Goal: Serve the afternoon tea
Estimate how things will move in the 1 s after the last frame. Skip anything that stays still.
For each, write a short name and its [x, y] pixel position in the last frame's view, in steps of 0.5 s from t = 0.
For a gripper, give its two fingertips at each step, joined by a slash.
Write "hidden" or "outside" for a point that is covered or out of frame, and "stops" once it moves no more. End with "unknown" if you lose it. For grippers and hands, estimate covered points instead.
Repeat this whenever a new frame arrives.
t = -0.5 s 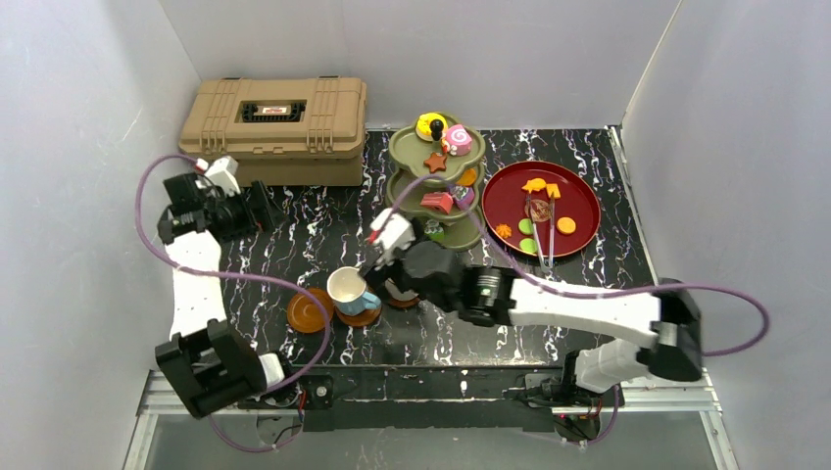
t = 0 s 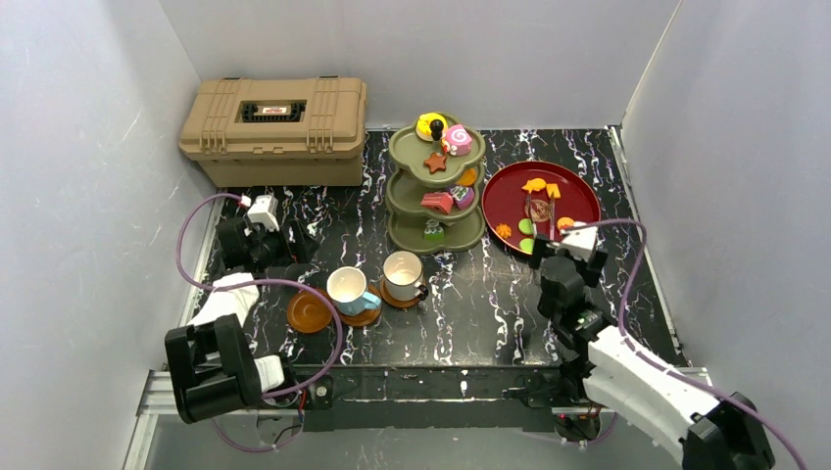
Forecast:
robot's right gripper: [549, 243]/[588, 252] [568, 243]/[602, 255] [558, 222]/[592, 231]

